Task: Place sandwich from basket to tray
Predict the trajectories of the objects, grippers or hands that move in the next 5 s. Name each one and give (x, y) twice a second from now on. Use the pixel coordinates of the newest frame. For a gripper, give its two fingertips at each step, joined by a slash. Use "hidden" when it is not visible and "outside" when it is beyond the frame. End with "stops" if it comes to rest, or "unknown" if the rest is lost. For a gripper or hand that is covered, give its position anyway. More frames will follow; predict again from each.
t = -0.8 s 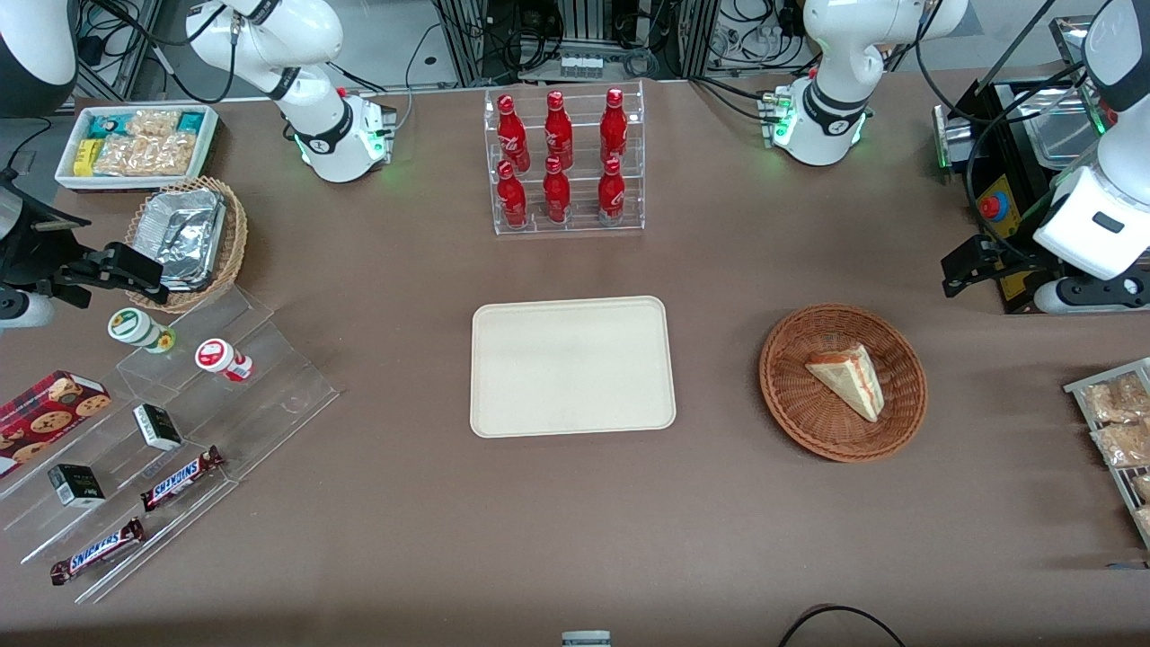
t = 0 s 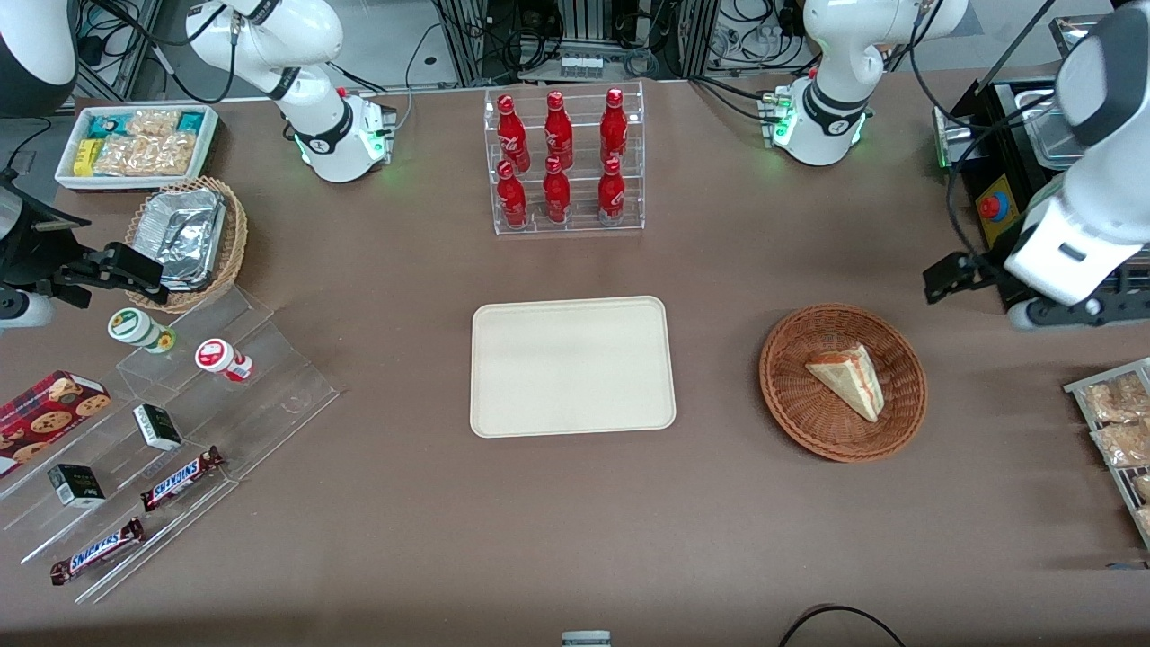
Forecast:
triangular sandwich: (850, 379) (850, 379) (850, 379) (850, 379) (850, 379) (852, 384) (833, 388) (760, 387) (648, 381) (586, 373) (571, 366)
gripper: (929, 298)/(999, 292) (888, 346)/(940, 326) (862, 361)/(901, 332) (847, 373)/(883, 344) (837, 377)/(871, 349) (843, 374)/(857, 360) (847, 376)/(856, 368) (751, 366)/(760, 363) (630, 351)/(638, 350) (581, 347)/(589, 347) (566, 343)/(574, 343)

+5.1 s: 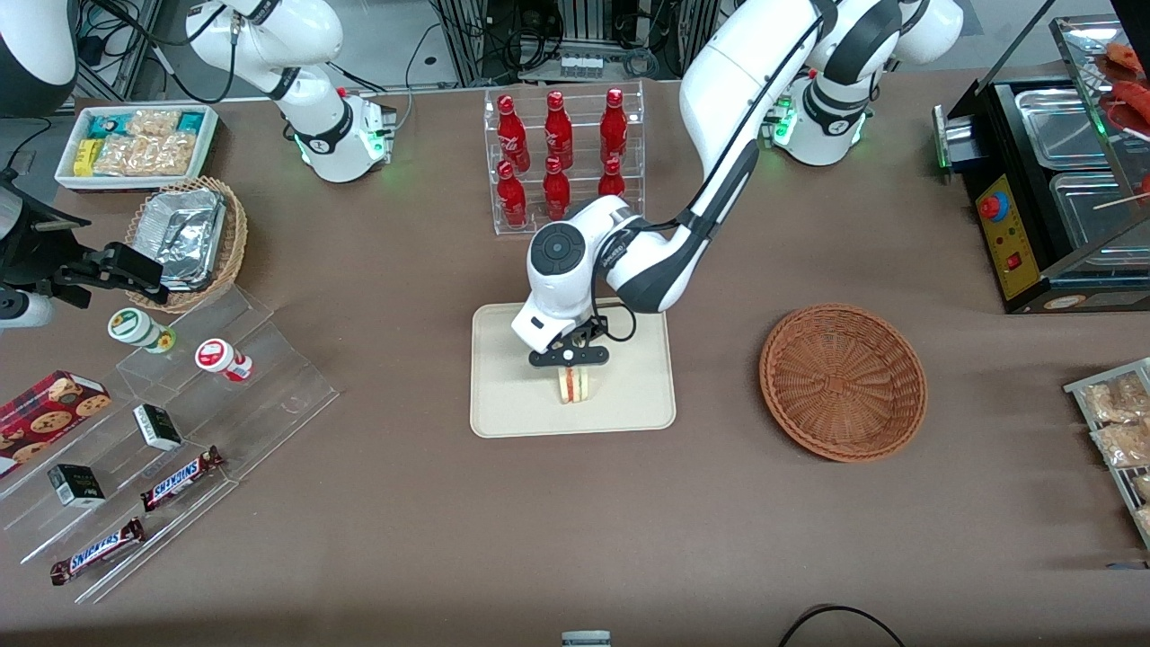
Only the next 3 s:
gripper: (568, 344)/(575, 343) (559, 346)/(582, 344) (550, 347)/(603, 339) (656, 352)/(716, 338) (791, 320)/(857, 312) (910, 294)/(981, 293) (948, 290)/(1021, 289)

